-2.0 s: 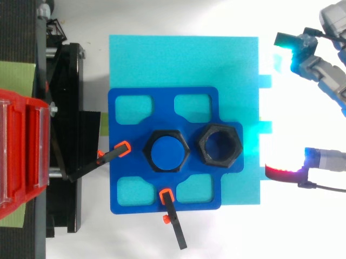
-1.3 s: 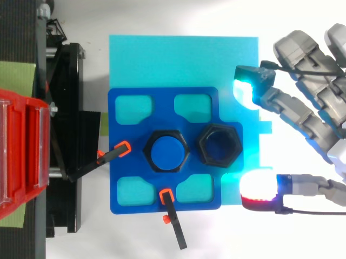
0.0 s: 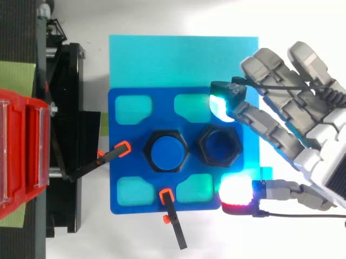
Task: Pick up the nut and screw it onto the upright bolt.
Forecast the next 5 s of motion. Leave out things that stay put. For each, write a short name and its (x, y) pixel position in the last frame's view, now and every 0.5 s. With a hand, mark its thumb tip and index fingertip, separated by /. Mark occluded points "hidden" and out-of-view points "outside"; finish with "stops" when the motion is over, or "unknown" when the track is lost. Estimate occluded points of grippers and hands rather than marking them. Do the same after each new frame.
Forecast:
black hexagonal nut: (220, 146) (220, 146) (220, 146) (220, 146) (220, 146) (220, 146) (220, 146) (220, 148) (220, 149) (216, 151) (236, 143)
five-fingered robot hand: (225, 186)/(216, 111) (223, 187)/(215, 112) (224, 186)/(215, 111) (225, 185)/(219, 110) (226, 187)/(223, 111) (224, 190)/(223, 115) (221, 188)/(220, 115) (222, 183)/(224, 121) (220, 181)/(226, 123) (217, 182)/(220, 125) (240, 178)/(237, 117)

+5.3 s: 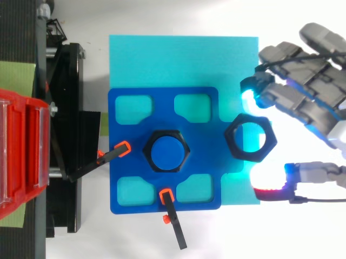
black hexagonal nut: (251, 138) (228, 147) (205, 155) (186, 159) (175, 155) (172, 154) (169, 151) (169, 151) (169, 150) (169, 151) (169, 153)
five-fingered robot hand: (257, 174)/(251, 110) (239, 182)/(225, 116) (221, 191)/(198, 121) (205, 194)/(179, 123) (196, 188)/(169, 121) (190, 187)/(163, 121) (187, 182)/(160, 118) (187, 182)/(160, 118) (187, 181)/(160, 117) (187, 181)/(160, 118) (187, 184)/(159, 121)

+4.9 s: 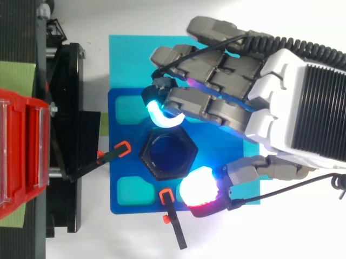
five-fingered robot hand: (187, 183)/(159, 120) (187, 184)/(159, 121) (187, 185)/(158, 122) (186, 184)/(157, 124) (186, 184)/(155, 125) (188, 181)/(156, 120) (190, 178)/(154, 112) (189, 182)/(135, 99) (183, 217)/(120, 124) (184, 226)/(124, 137) (183, 218)/(129, 138)

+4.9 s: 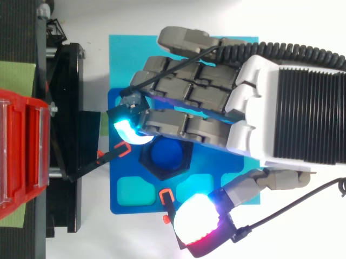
five-fingered robot hand: (182, 219)/(127, 138) (184, 216)/(138, 139) (189, 193)/(154, 124) (191, 177)/(161, 112) (188, 183)/(137, 110) (185, 203)/(125, 130) (182, 195)/(131, 131) (188, 180)/(150, 122) (193, 159)/(167, 104) (193, 154)/(153, 95) (187, 181)/(129, 117)

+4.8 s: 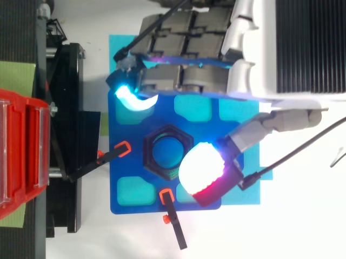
five-fingered robot hand: (187, 168)/(130, 104) (186, 199)/(128, 135) (188, 216)/(129, 154) (190, 204)/(136, 145) (194, 174)/(157, 120) (197, 162)/(162, 109) (190, 190)/(130, 131) (188, 197)/(130, 140) (188, 197)/(134, 143) (194, 174)/(150, 125) (196, 165)/(146, 113)

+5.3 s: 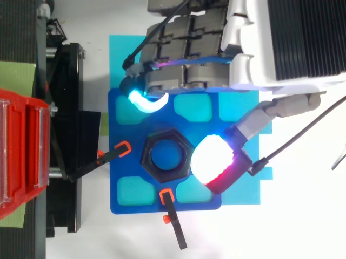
five-fingered robot hand: (198, 159)/(143, 107) (189, 201)/(125, 144) (186, 209)/(124, 153) (189, 190)/(141, 139) (191, 171)/(157, 125) (194, 153)/(174, 112) (188, 179)/(149, 128) (181, 205)/(124, 144) (179, 215)/(117, 152) (181, 215)/(124, 156) (183, 209)/(128, 152)

